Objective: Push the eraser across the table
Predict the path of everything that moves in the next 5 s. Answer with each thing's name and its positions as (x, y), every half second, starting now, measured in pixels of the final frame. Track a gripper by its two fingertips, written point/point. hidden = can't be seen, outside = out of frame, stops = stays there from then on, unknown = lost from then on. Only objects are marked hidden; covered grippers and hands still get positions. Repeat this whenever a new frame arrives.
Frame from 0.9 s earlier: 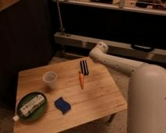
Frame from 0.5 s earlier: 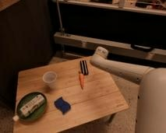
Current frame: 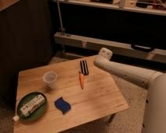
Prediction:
black and white striped eraser: (84, 68) (84, 68) (84, 68) (84, 68) (84, 68) (84, 68) (84, 68) (82, 67) (77, 67) (72, 68) (66, 72)
robot's right gripper: (102, 61)/(101, 61) (105, 62)/(104, 62) (105, 62)/(105, 61) (94, 60)/(94, 59) (88, 62)/(88, 61) (90, 65)/(89, 65) (88, 67)/(87, 66) (84, 66)/(84, 65) (79, 65)/(78, 64) (74, 66)/(73, 65) (66, 69)/(65, 68)

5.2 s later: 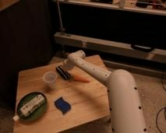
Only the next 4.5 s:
black and white striped eraser: (63, 73) (62, 73) (62, 73) (62, 73) (62, 73) (61, 75) (60, 77) (59, 80) (57, 85) (56, 85)
clear plastic cup: (50, 80) (50, 80) (50, 80) (50, 80) (50, 80) (50, 80) (50, 80) (50, 80) (47, 85) (46, 85)
robot's right gripper: (62, 70)/(61, 69) (60, 72)/(59, 71) (70, 65)/(69, 64) (74, 65)/(73, 64) (67, 66)/(67, 65) (65, 68)/(64, 68) (62, 69)/(62, 69) (58, 77)/(58, 77) (61, 83)/(60, 83) (58, 83)/(57, 83)

